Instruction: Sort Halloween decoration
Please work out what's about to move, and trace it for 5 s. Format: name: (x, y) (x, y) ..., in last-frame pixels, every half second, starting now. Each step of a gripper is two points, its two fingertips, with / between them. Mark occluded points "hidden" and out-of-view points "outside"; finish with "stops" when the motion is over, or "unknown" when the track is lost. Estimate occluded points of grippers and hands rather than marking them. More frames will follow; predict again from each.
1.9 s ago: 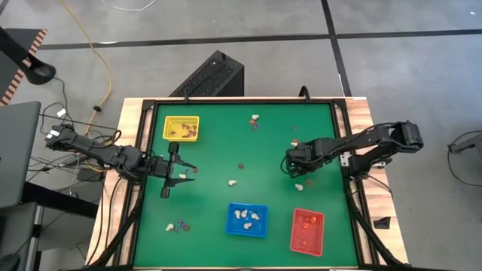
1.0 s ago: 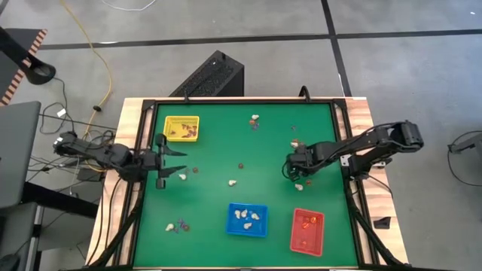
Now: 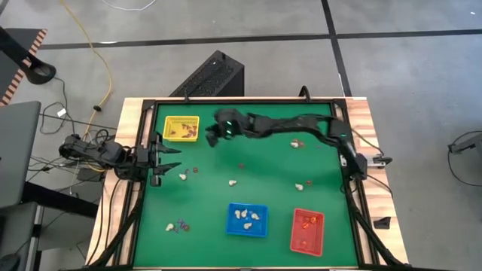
robot's right gripper: (207, 129)/(207, 129) (189, 123)/(190, 122) (200, 127)/(203, 123) (246, 114)/(251, 110) (252, 117)/(262, 112) (251, 117)/(261, 112) (252, 121)/(261, 116) (252, 121)/(261, 116) (253, 120)/(260, 117) (248, 123)/(252, 121) (244, 145)/(247, 141)

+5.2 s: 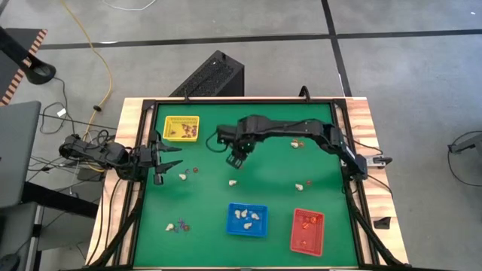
robot's right gripper: (242, 151)/(247, 144) (243, 122)/(251, 117) (244, 122)/(252, 118) (245, 123)/(251, 120) (242, 128)/(245, 125) (230, 178)/(233, 173) (244, 225)/(246, 219) (245, 222)/(249, 212) (236, 190)/(240, 179) (241, 165)/(247, 157) (239, 169)/(245, 160)

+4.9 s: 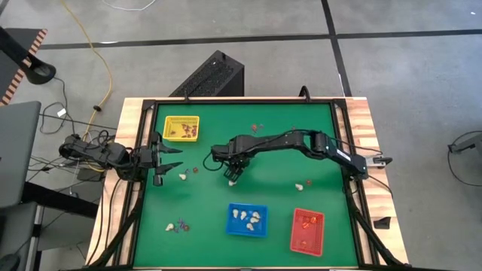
robot's right gripper: (240, 169)/(246, 160) (242, 170)/(247, 162) (244, 169)/(247, 164) (252, 178)/(255, 172) (288, 206)/(292, 201) (306, 225)/(311, 221) (305, 223)/(313, 215) (296, 193)/(304, 185) (300, 188)/(307, 181) (299, 190)/(305, 184) (284, 187)/(286, 186)

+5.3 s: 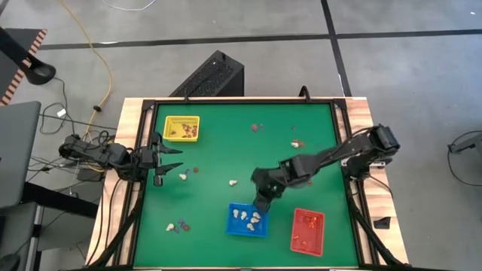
robot's left gripper: (182, 153)/(183, 163) (183, 155)/(184, 165) (186, 170)/(184, 179) (187, 225)/(184, 232) (185, 227)/(184, 234) (184, 222)/(183, 229) (184, 223)/(183, 228) (191, 215)/(191, 215) (207, 180)/(207, 180) (183, 121)/(183, 121) (174, 121)/(178, 124)
robot's right gripper: (256, 202)/(257, 200) (250, 217)/(252, 212) (247, 210)/(247, 201) (261, 212)/(261, 203) (261, 215)/(261, 206) (259, 214)/(259, 205) (259, 214)/(259, 205) (259, 214)/(259, 205) (259, 211)/(259, 202) (260, 203)/(261, 194) (261, 196)/(262, 188)

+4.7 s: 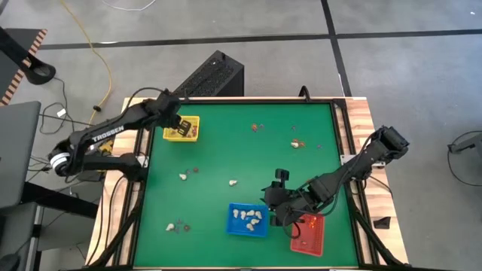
robot's left gripper: (179, 119)/(180, 119) (181, 124)/(185, 127) (190, 169)/(191, 175) (185, 174)/(186, 179) (189, 164)/(191, 168) (222, 157)/(224, 161) (254, 131)/(255, 136) (268, 128)/(267, 133) (261, 120)/(261, 125) (237, 112)/(238, 116) (211, 135)/(211, 137)
robot's right gripper: (261, 199)/(262, 191) (261, 197)/(262, 188) (261, 198)/(263, 190) (261, 199)/(264, 191) (261, 199)/(264, 191) (264, 196)/(266, 188) (282, 186)/(284, 179) (296, 173)/(299, 167) (299, 167)/(302, 161) (288, 162)/(292, 156) (297, 141)/(303, 138)

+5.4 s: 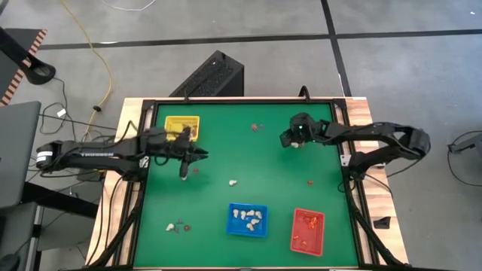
purple bat: (261, 126) hidden hidden hidden hidden (217, 128) (201, 127) (185, 126) stops
robot's left gripper: (208, 153)/(208, 155) (199, 154)/(199, 157) (199, 155)/(199, 158) (199, 155)/(199, 158) (197, 154)/(198, 156) (197, 154)/(198, 156) (197, 153)/(197, 156) (192, 151)/(193, 154) (191, 155)/(191, 158) (200, 182)/(198, 185) (187, 219)/(186, 221)
robot's right gripper: (283, 133)/(288, 131) (264, 131)/(268, 127) (262, 129)/(264, 126) (261, 128)/(261, 128) (245, 129)/(245, 129) (217, 127)/(217, 127) (194, 131)/(194, 131) (190, 123)/(191, 121) (218, 129)/(219, 127) (252, 159)/(252, 156) (258, 173)/(258, 171)

